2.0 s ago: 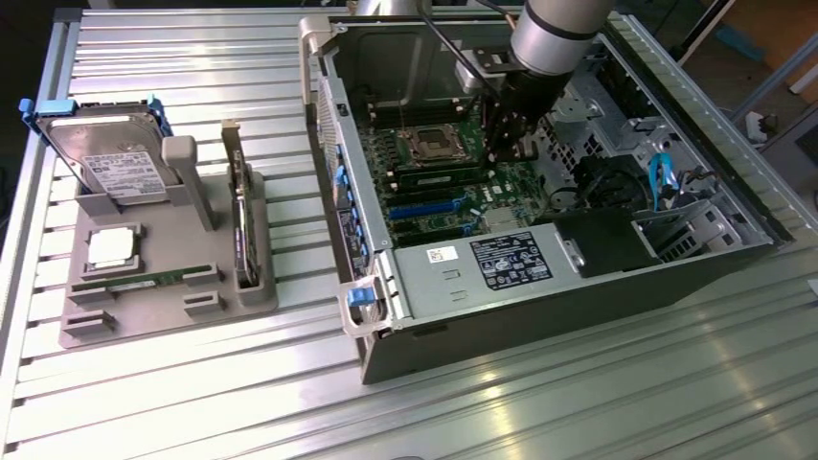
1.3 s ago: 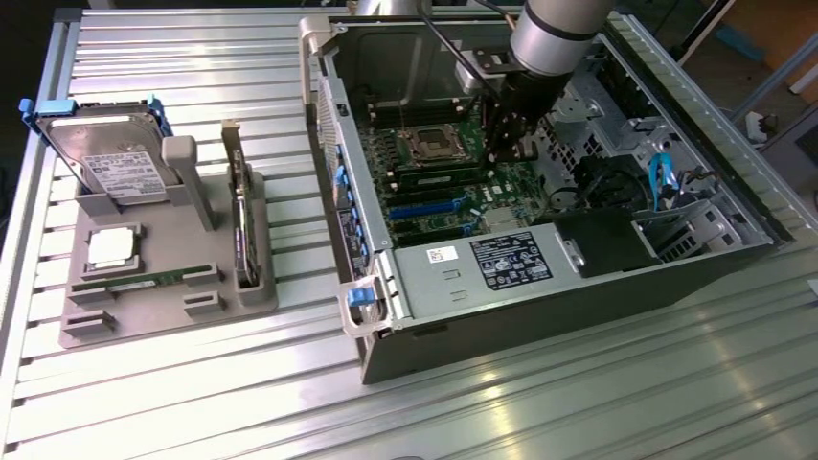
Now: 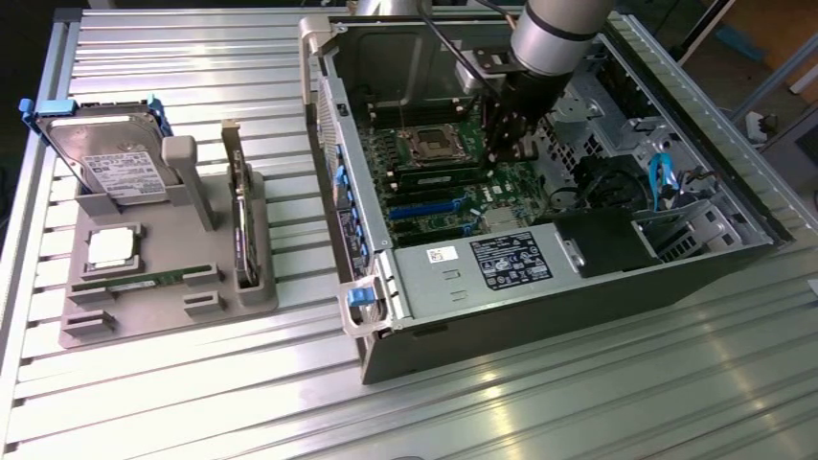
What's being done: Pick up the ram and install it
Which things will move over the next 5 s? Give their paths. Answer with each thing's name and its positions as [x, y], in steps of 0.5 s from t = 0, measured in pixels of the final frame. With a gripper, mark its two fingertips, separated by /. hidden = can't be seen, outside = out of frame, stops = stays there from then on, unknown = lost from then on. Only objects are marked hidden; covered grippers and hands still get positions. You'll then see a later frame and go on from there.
black robot gripper: [484, 166]/[483, 162] [486, 164]/[485, 160] [487, 162]/[485, 158] [486, 161]/[484, 157] [485, 160]/[483, 156] [479, 160]/[478, 156] [471, 161]/[470, 157] [462, 162]/[461, 158] [454, 162]/[452, 158] [445, 164]/[444, 160] [443, 164]/[441, 160]

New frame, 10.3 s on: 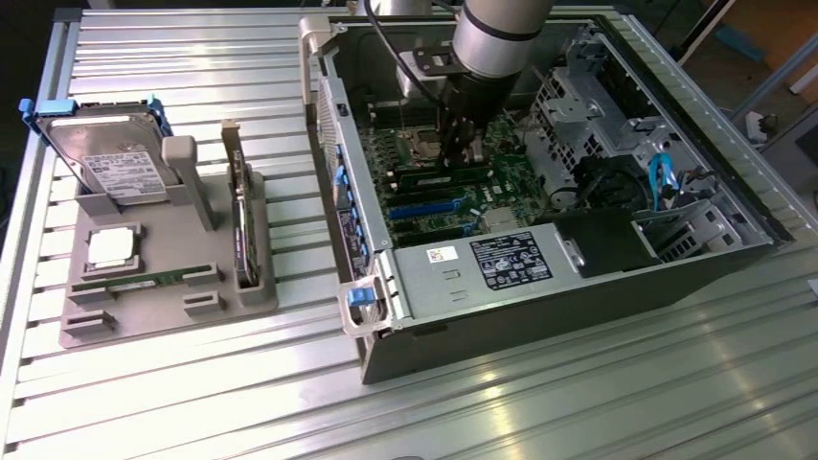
black robot gripper: [440, 170]/[438, 166] [440, 170]/[438, 166] [440, 170]/[438, 166] [440, 169]/[438, 166] [440, 169]/[438, 165] [438, 169]/[437, 165] [432, 169]/[431, 165] [426, 169]/[425, 166] [420, 170]/[419, 166] [415, 170]/[414, 166] [412, 171]/[411, 167]

